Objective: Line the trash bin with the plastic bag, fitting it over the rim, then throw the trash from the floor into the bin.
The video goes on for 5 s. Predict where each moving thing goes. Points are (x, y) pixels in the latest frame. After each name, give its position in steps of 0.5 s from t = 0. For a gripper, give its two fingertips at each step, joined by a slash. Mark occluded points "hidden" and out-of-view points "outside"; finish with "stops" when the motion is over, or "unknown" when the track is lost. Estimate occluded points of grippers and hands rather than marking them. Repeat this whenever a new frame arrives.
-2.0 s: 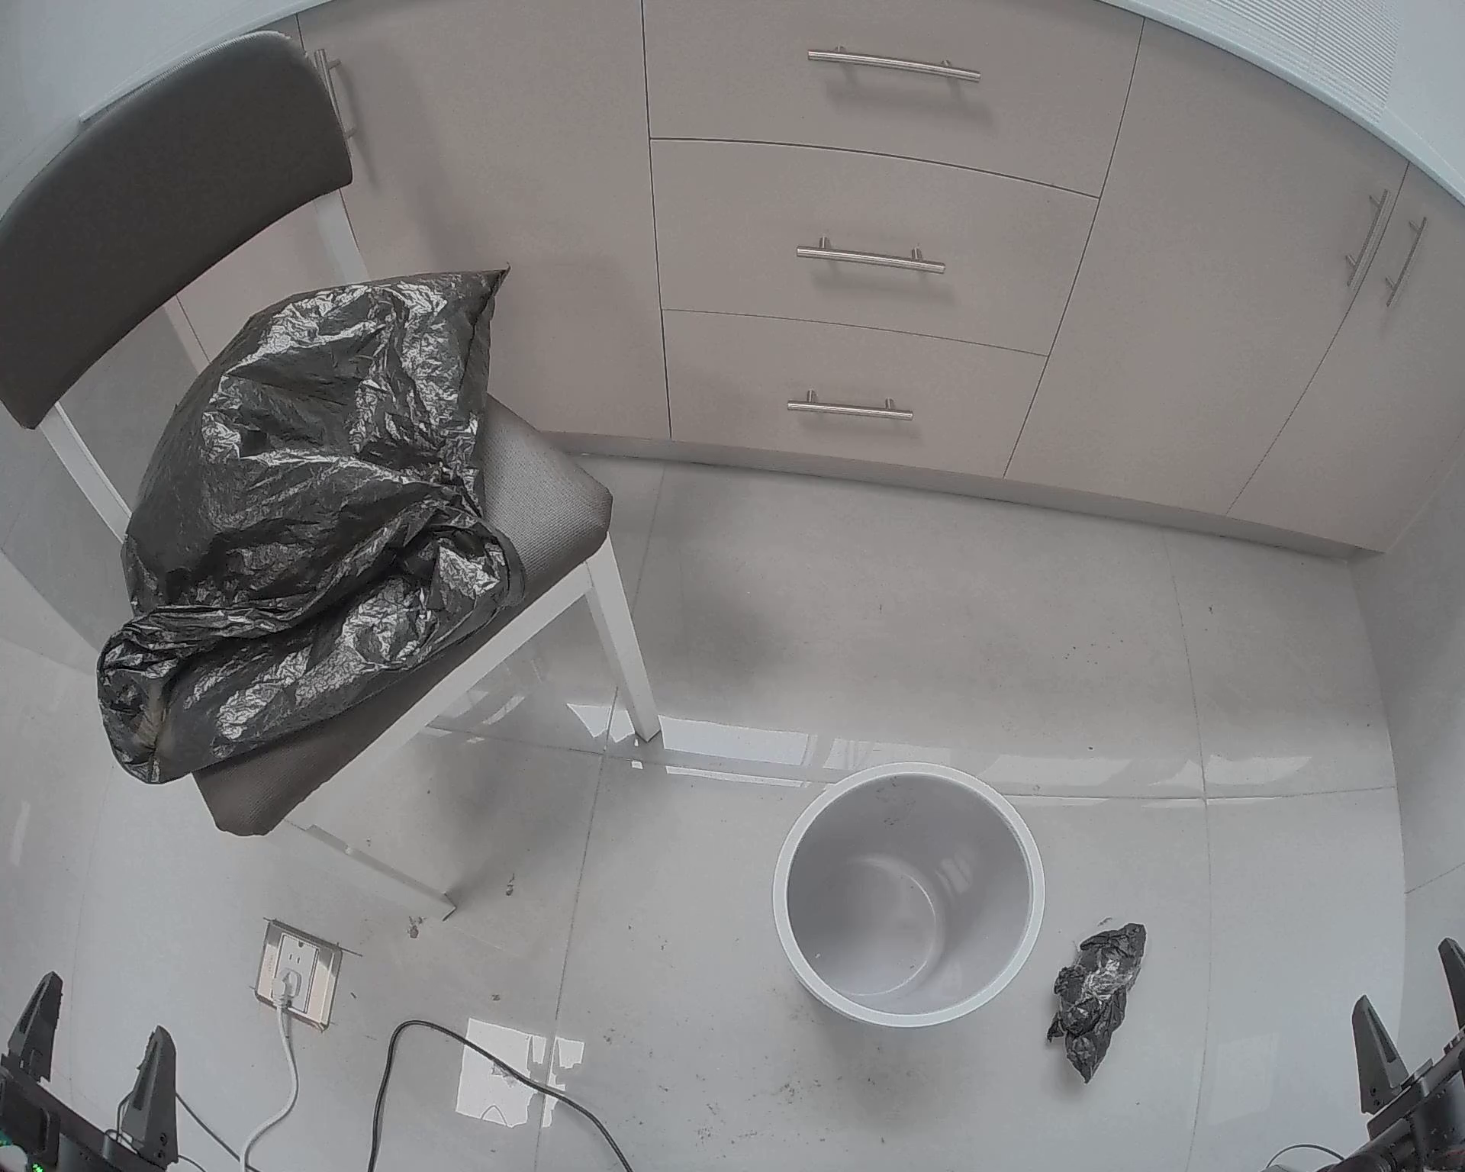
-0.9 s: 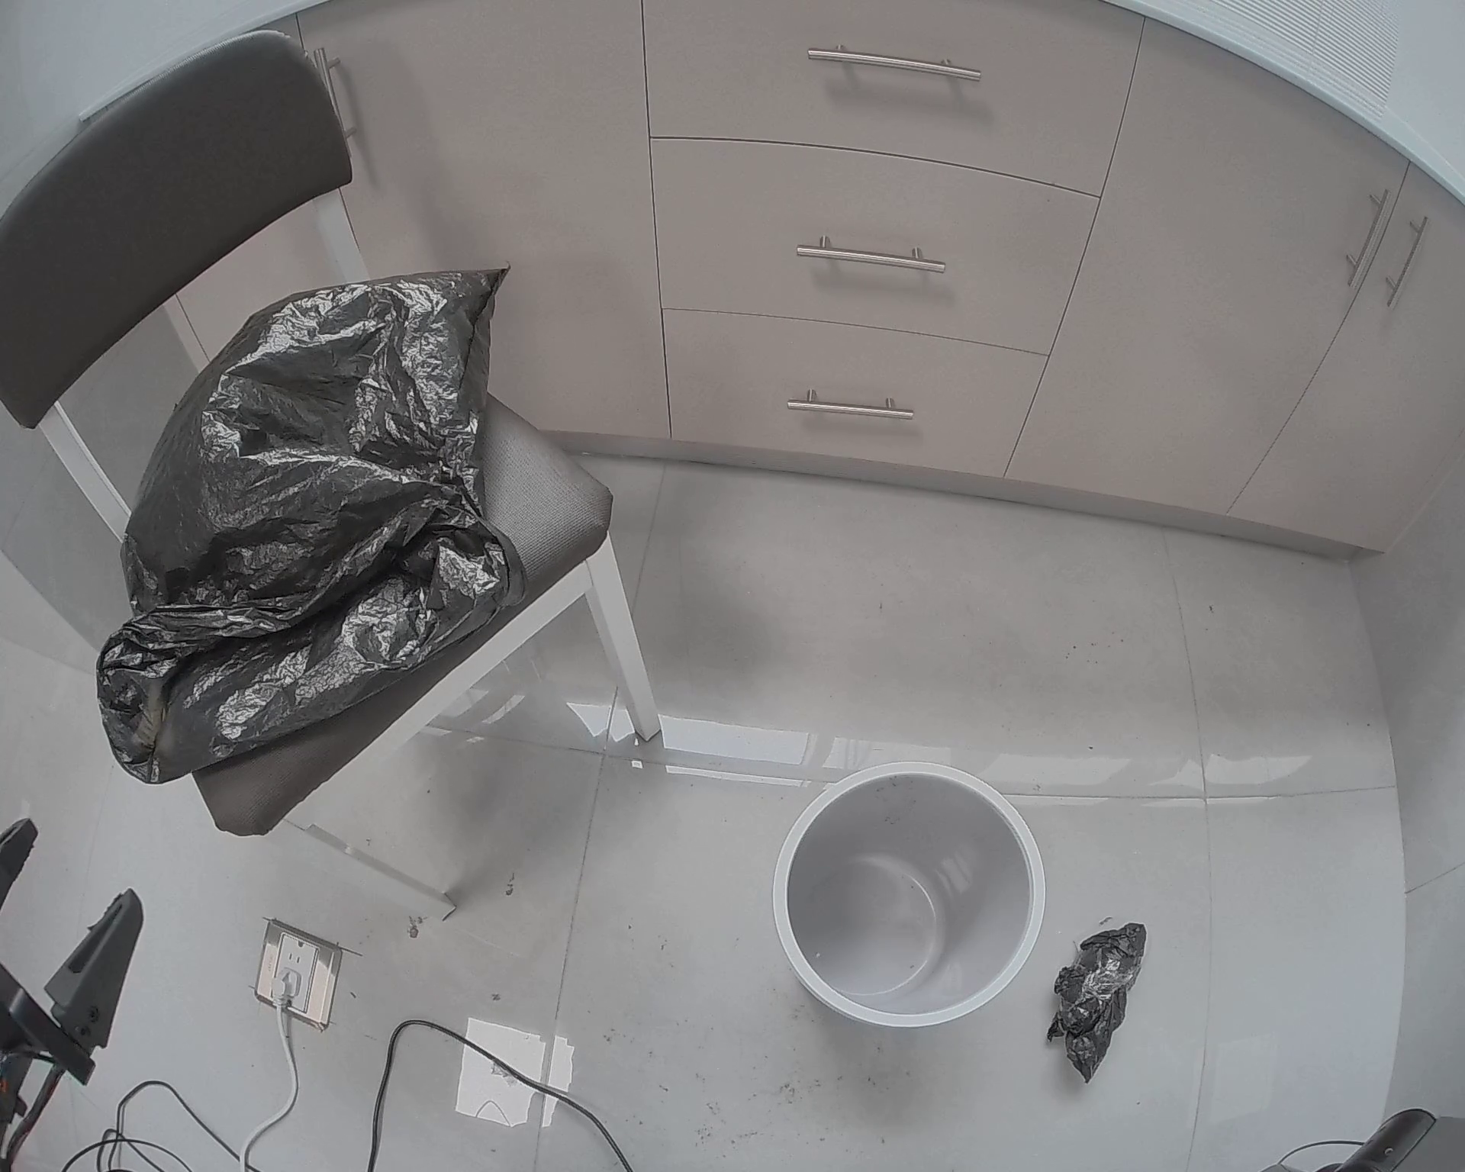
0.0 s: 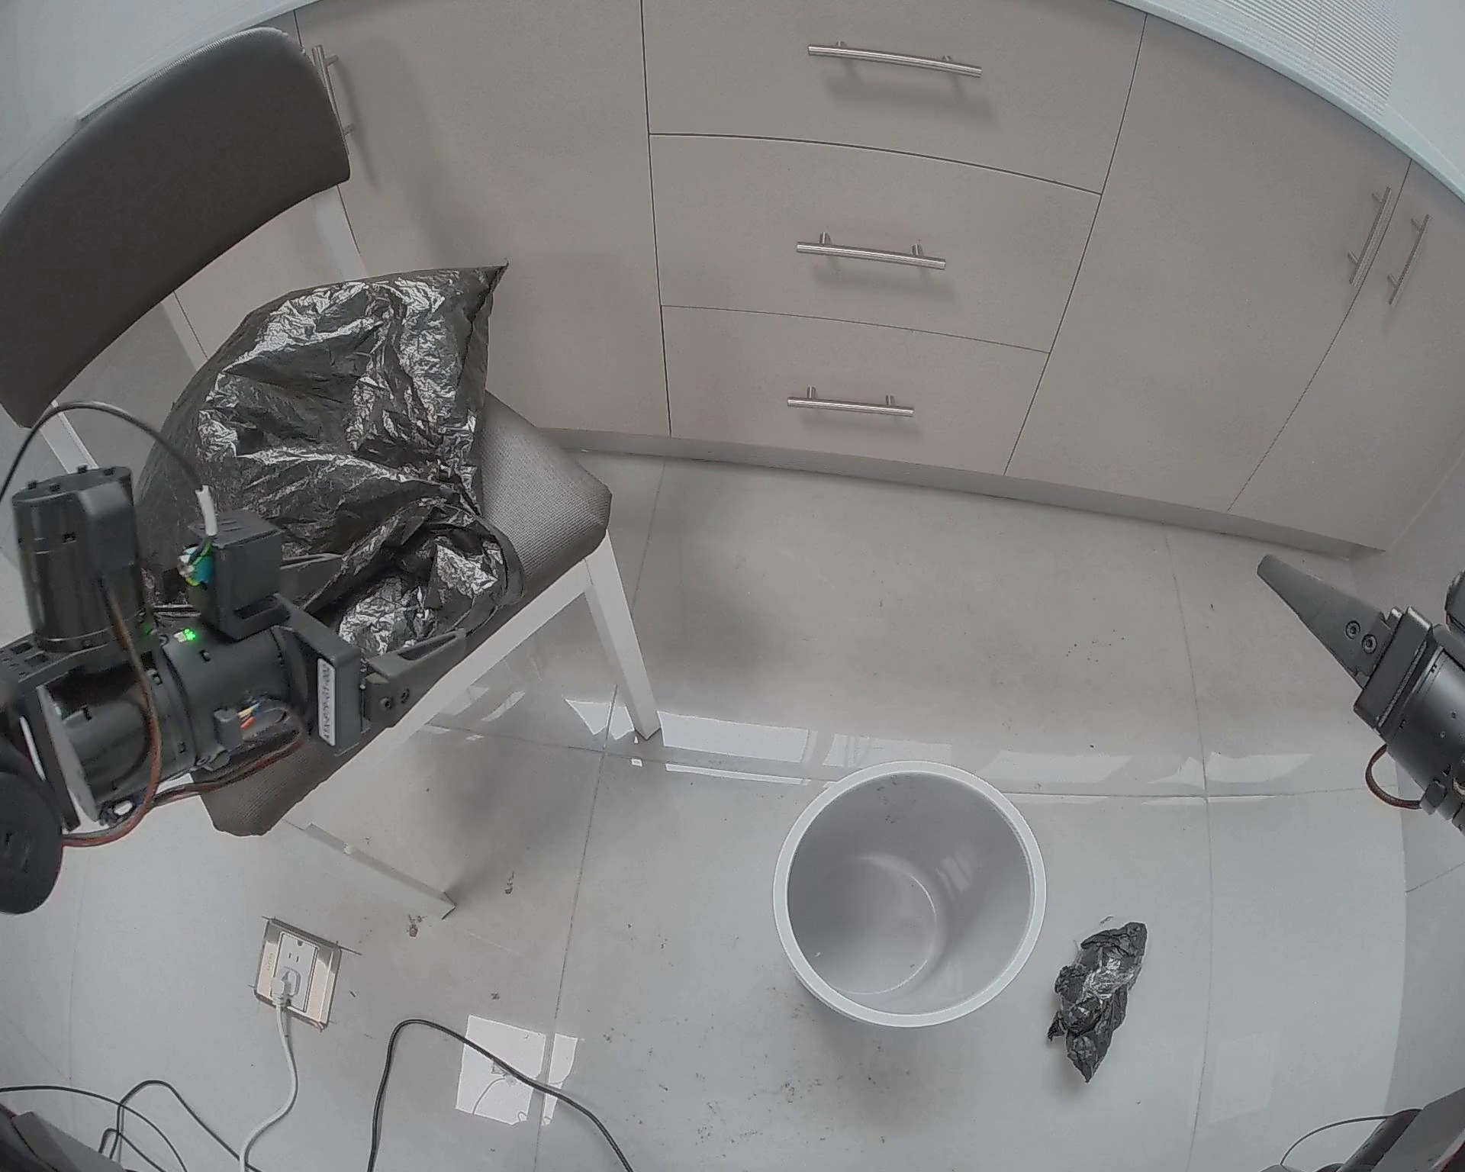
large black plastic bag: (316, 515) (316, 515) (316, 515) (316, 515) (311, 510) (318, 506) (344, 519) (388, 546) (477, 565) (632, 510) (738, 582)
robot's left gripper: (341, 571)/(458, 640) (334, 548)/(450, 599) (335, 532)/(453, 574) (335, 533)/(452, 571) (377, 547)/(382, 548) (367, 499)/(372, 499) (341, 490)/(345, 487) (415, 624)/(418, 620) (432, 535)/(433, 527) (623, 486)/(626, 477) (799, 586)/(804, 578)
robot's right gripper: (1270, 559)/(1309, 604) (1261, 562)/(1301, 607) (1257, 568)/(1298, 612) (1254, 571)/(1295, 616) (1252, 572)/(1292, 615) (1271, 559)/(1307, 603) (1266, 567)/(1303, 610) (1259, 588)/(1293, 622) (1238, 648)/(1269, 666) (1166, 785)/(1218, 751) (1034, 931)/(1116, 831)

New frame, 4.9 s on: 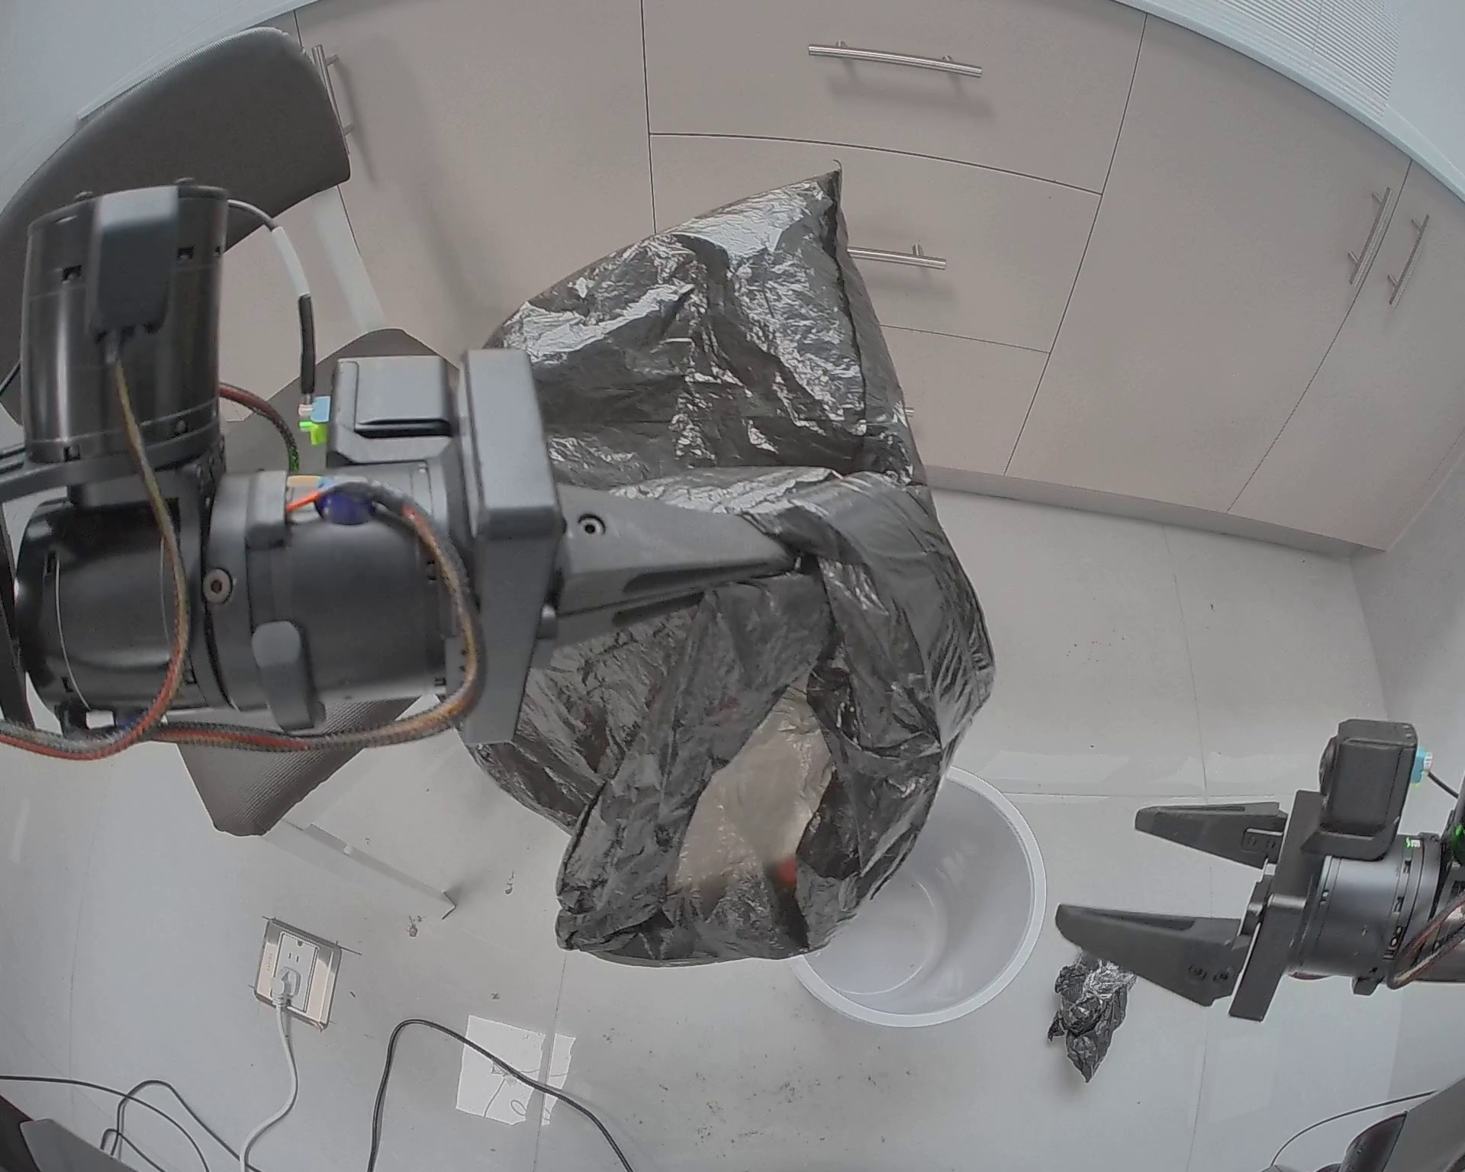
large black plastic bag: (732, 581) (760, 586) (765, 571) (801, 593) (964, 721) (1052, 753) (1034, 716) (1053, 726) (1106, 744) (1137, 808) (1061, 845)
robot's left gripper: (780, 566)/(785, 558) (824, 619)/(830, 612) (825, 621)/(831, 614) (832, 655)/(838, 650) (931, 782)/(939, 780) (1076, 916)/(1086, 915) (1089, 871)/(1098, 871) (1072, 903)/(1080, 904) (1081, 913)/(1089, 913) (1083, 924)/(1092, 923) (1018, 880)/(1025, 879)
robot's right gripper: (1067, 904)/(1142, 814) (915, 852)/(1026, 771) (850, 720)/(963, 687) (973, 711)/(977, 709) (1210, 714)/(1214, 712) (1280, 681)/(1282, 678) (1297, 607)/(1300, 606) (1281, 643)/(1284, 642) (1368, 666)/(1371, 664) (1388, 708)/(1390, 706) (1226, 751)/(1230, 749)

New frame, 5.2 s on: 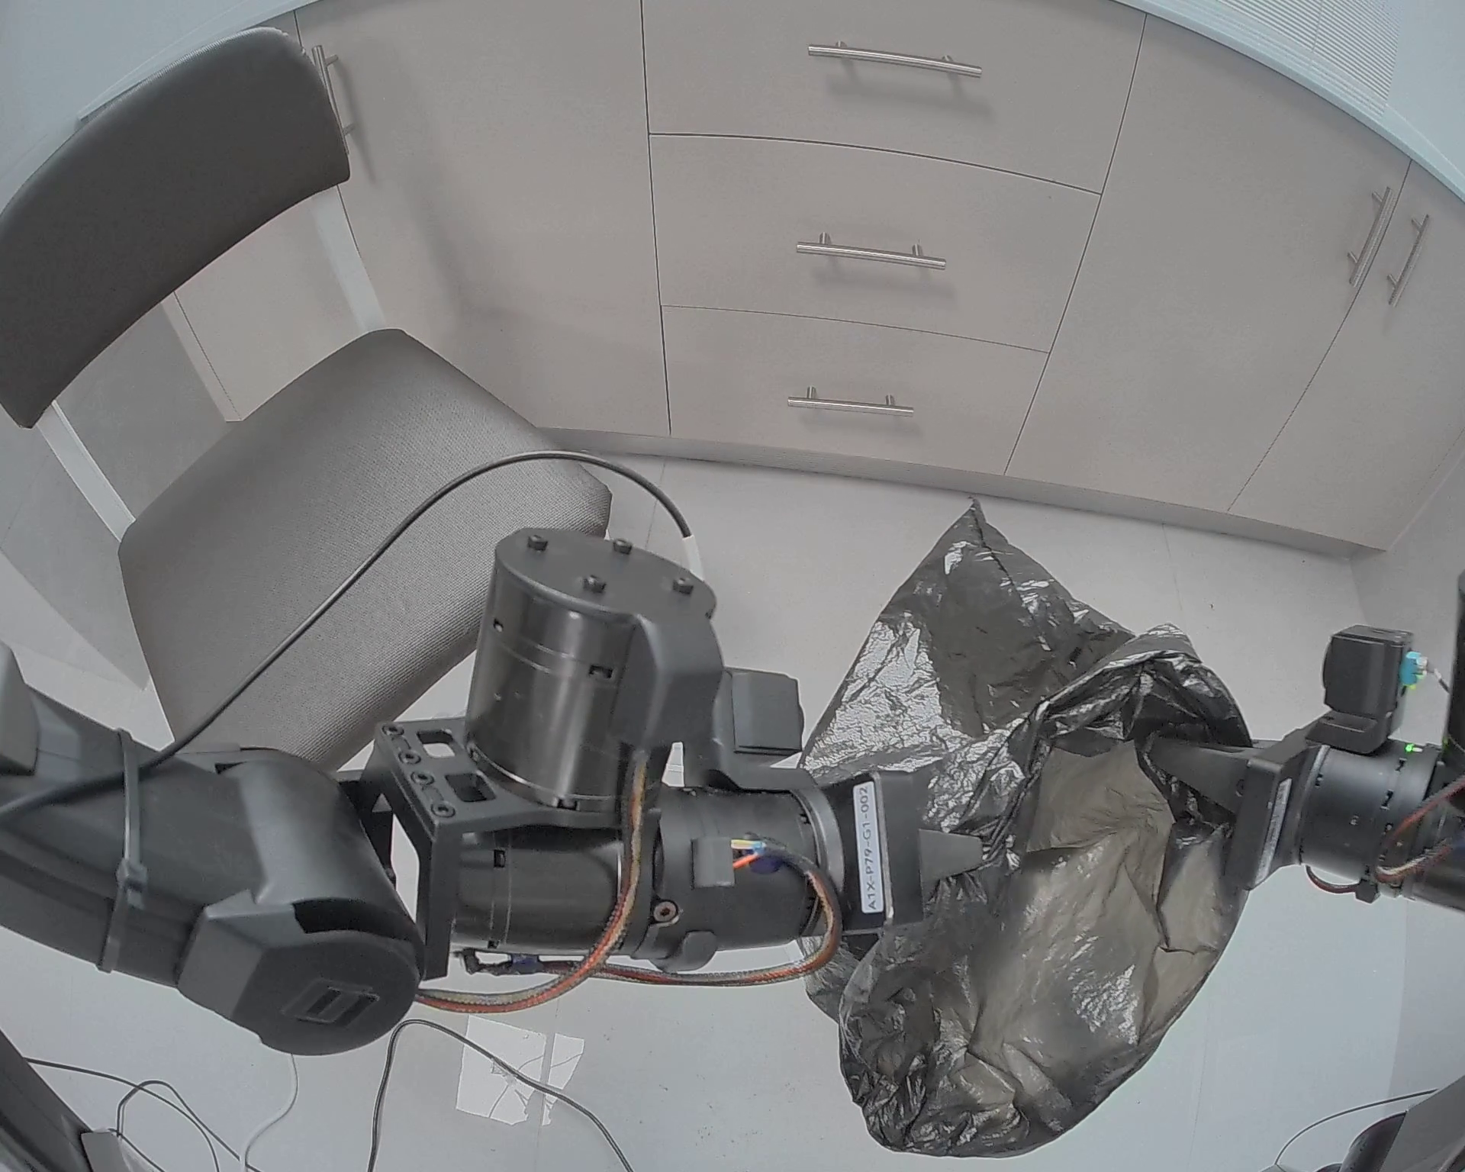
large black plastic bag: (1014, 847) (978, 845) (955, 852) (937, 867) (920, 880) (907, 889) stops
robot's left gripper: (973, 860)/(979, 859) (891, 835)/(897, 833) (850, 854)/(856, 853) (843, 861)/(847, 860) (811, 858)/(815, 858) (798, 906)/(802, 905) (807, 908)/(811, 906) (807, 910)/(810, 909) (803, 919)/(807, 919) (809, 955)/(813, 957) (793, 931)/(848, 956)
robot's right gripper: (1162, 740)/(1166, 738) (1101, 735)/(1105, 734) (1069, 799)/(1073, 798) (1049, 822)/(1053, 821) (1050, 827)/(1054, 826) (1030, 869)/(1033, 868) (1035, 871)/(1038, 870) (999, 893)/(1075, 870) (992, 881)/(1082, 856) stops

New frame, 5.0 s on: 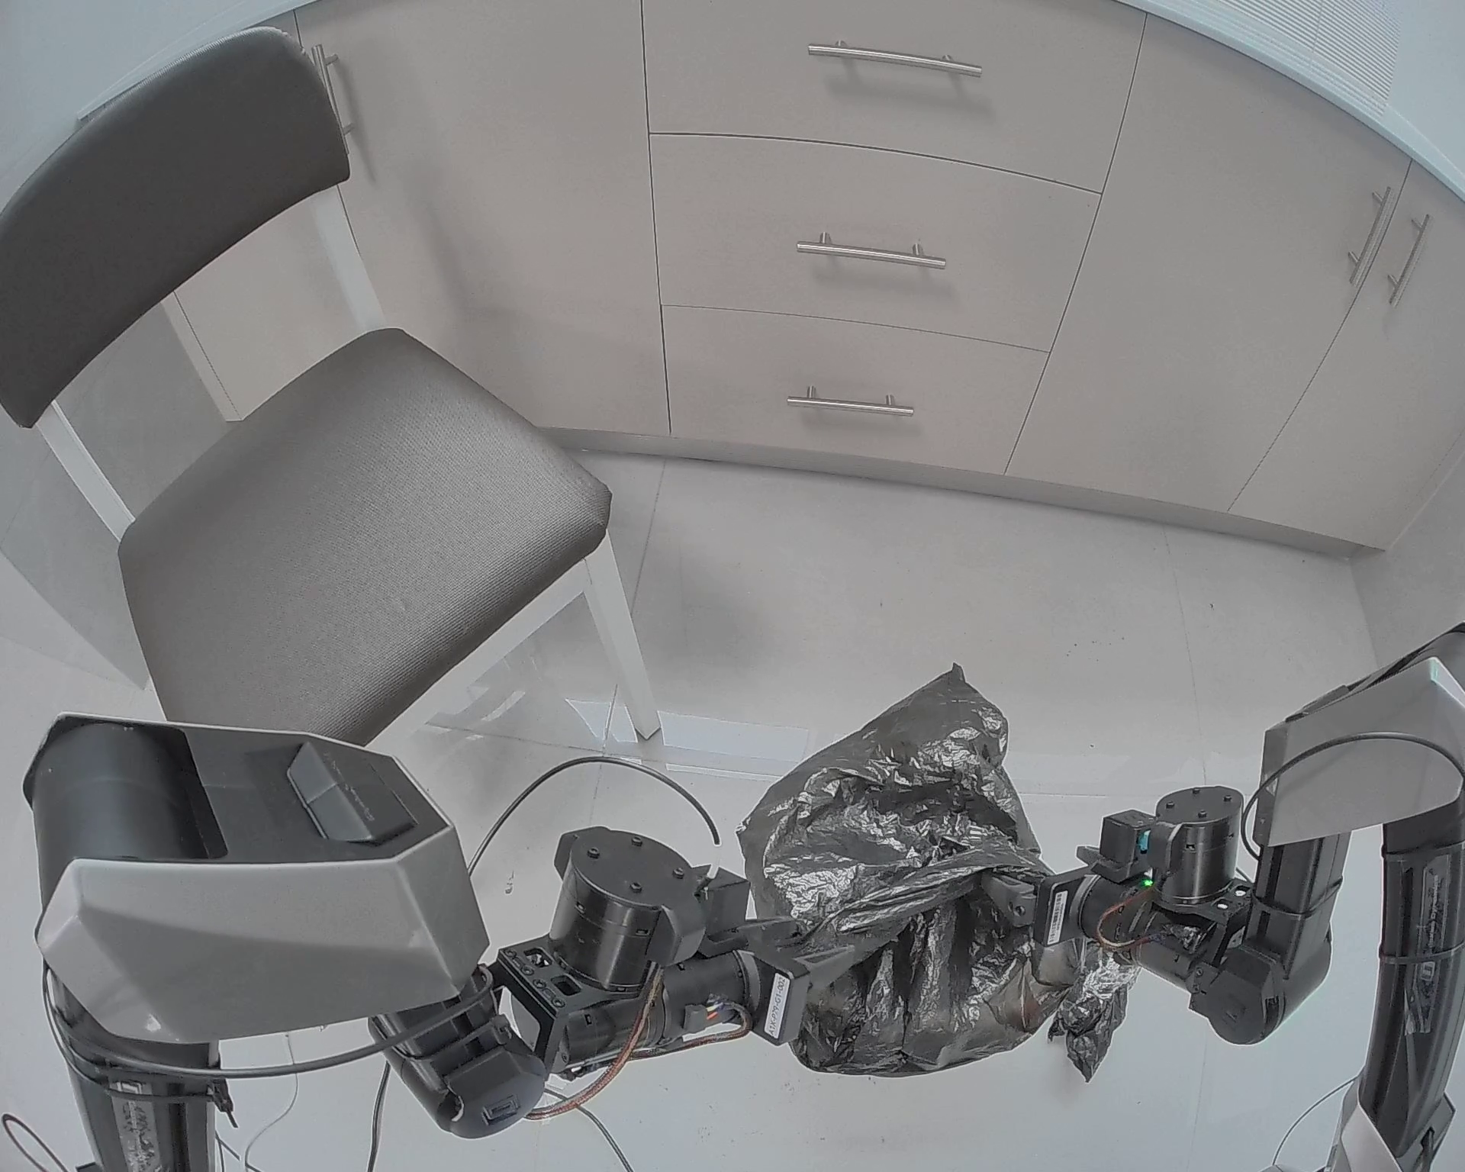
robot's left gripper: (793, 931)/(848, 956) (766, 896)/(863, 980) (754, 883)/(841, 975) (761, 869)/(847, 957) (813, 897)/(830, 908) (839, 885)/(844, 886) (853, 879)/(857, 875) (838, 866)/(843, 864) (835, 910)/(839, 909) (834, 924)/(838, 923) (834, 926)/(838, 926)
robot's right gripper: (990, 875)/(1080, 851) (993, 867)/(1082, 845) (993, 865)/(1083, 842) (992, 861)/(1082, 838) (991, 859)/(1082, 836) (990, 858)/(1080, 836) (989, 830)/(1072, 825) (1013, 780)/(1087, 788) (988, 727)/(1065, 749) (944, 642)/(1026, 671) (897, 676)/(980, 704)

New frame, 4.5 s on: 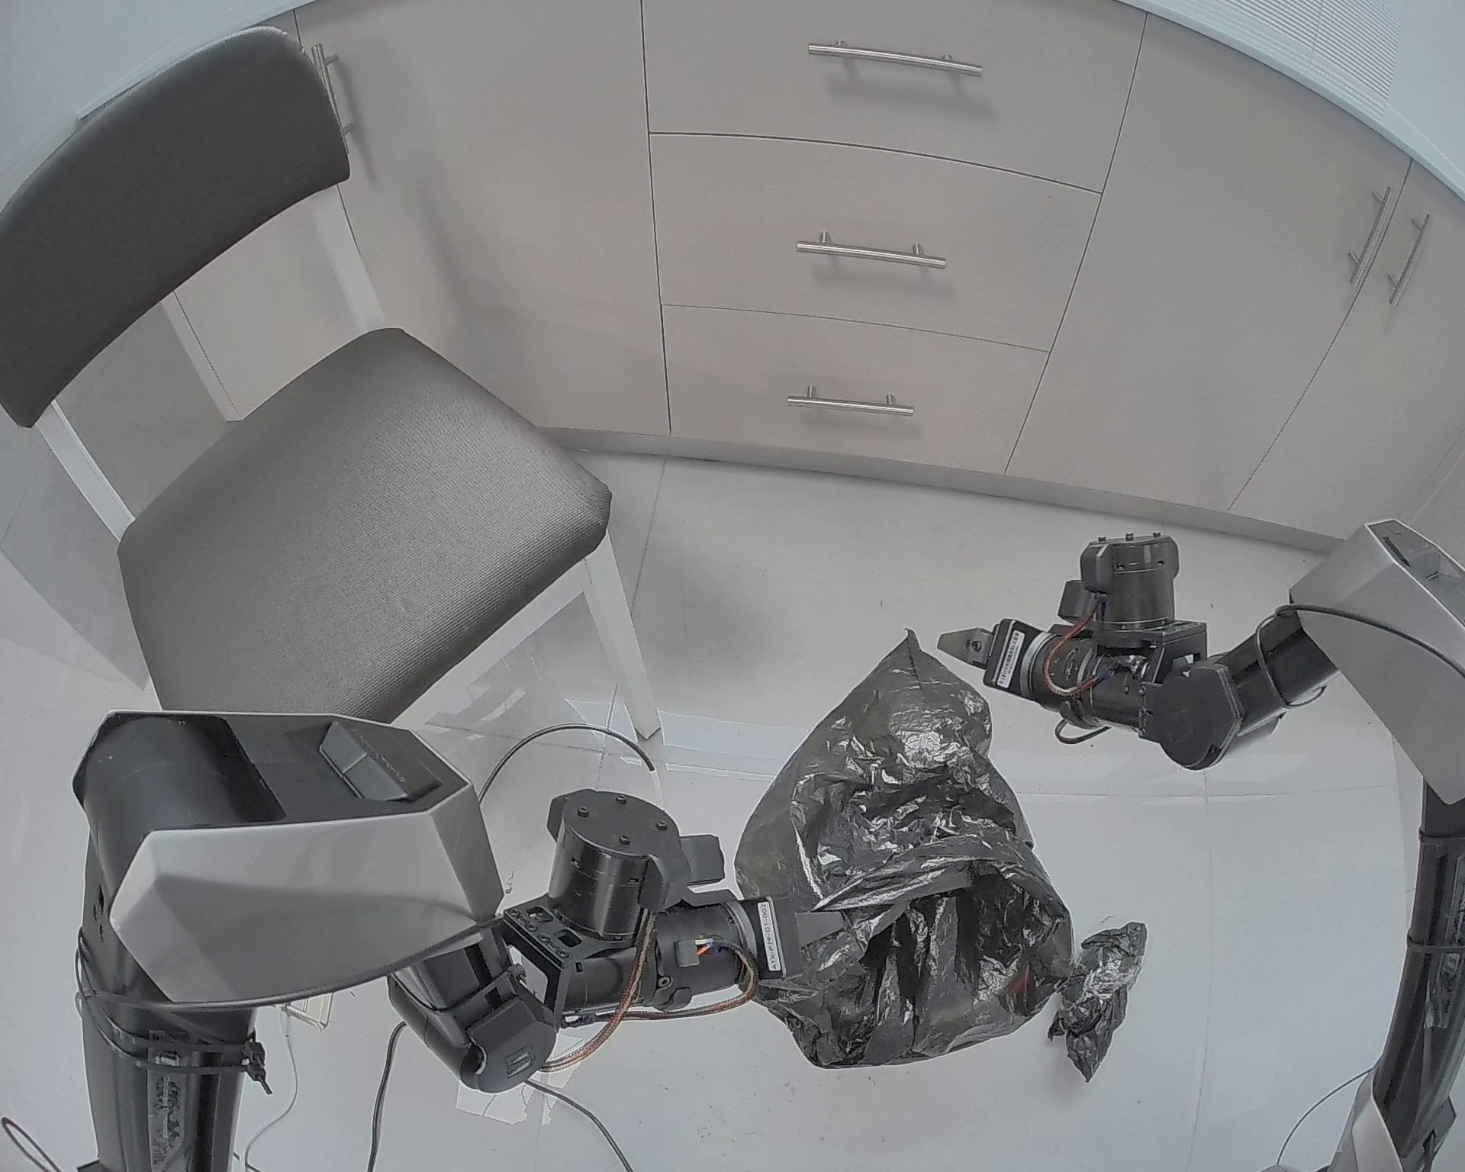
large black plastic bag: (904, 868) (904, 873) (904, 878) (904, 884) (908, 896) stops
robot's right gripper: (944, 642)/(1026, 671) (897, 676)/(980, 704) (924, 700)/(937, 704) (927, 759)/(930, 760) (913, 862)/(917, 863) (930, 854)/(934, 854) (941, 865)/(945, 865) (950, 873)/(954, 873) (937, 867)/(941, 867) (884, 838)/(978, 835) (906, 806)/(1002, 820)

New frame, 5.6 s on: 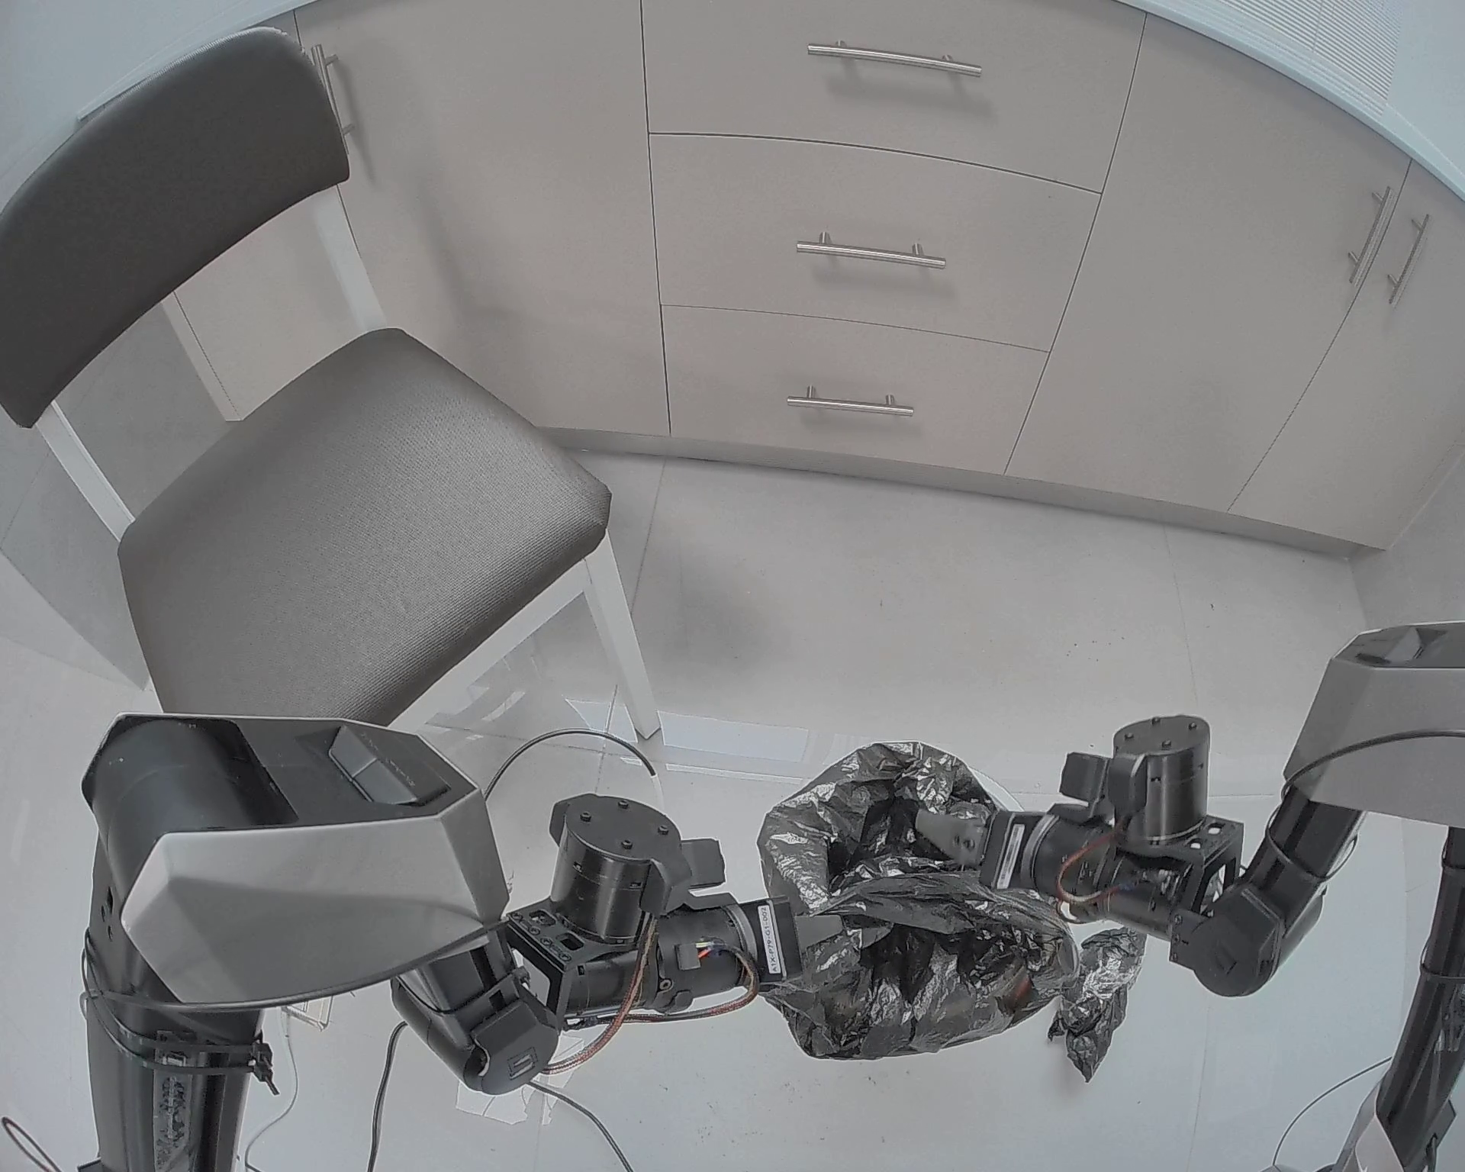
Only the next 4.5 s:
large black plastic bag: (916, 904) (909, 904) (903, 904) (900, 903) (900, 901) (900, 900) (900, 896) (900, 884) stops
robot's left gripper: (833, 927)/(837, 926) (829, 906)/(834, 905) (819, 864)/(823, 862) (820, 846)/(824, 844) (819, 843)/(823, 842) (823, 849)/(827, 848) (811, 795)/(816, 794) (794, 749)/(799, 748) (810, 734)/(815, 733) (805, 749)/(810, 749)
robot's right gripper: (923, 813)/(1013, 817) (934, 890)/(1027, 850) (945, 911)/(1039, 861) (955, 892)/(1048, 851) (966, 872)/(1061, 837) (980, 835)/(1078, 809) (980, 812)/(1077, 794) (990, 760)/(1086, 752) (1000, 741)/(1095, 736) (1008, 740)/(1102, 736)

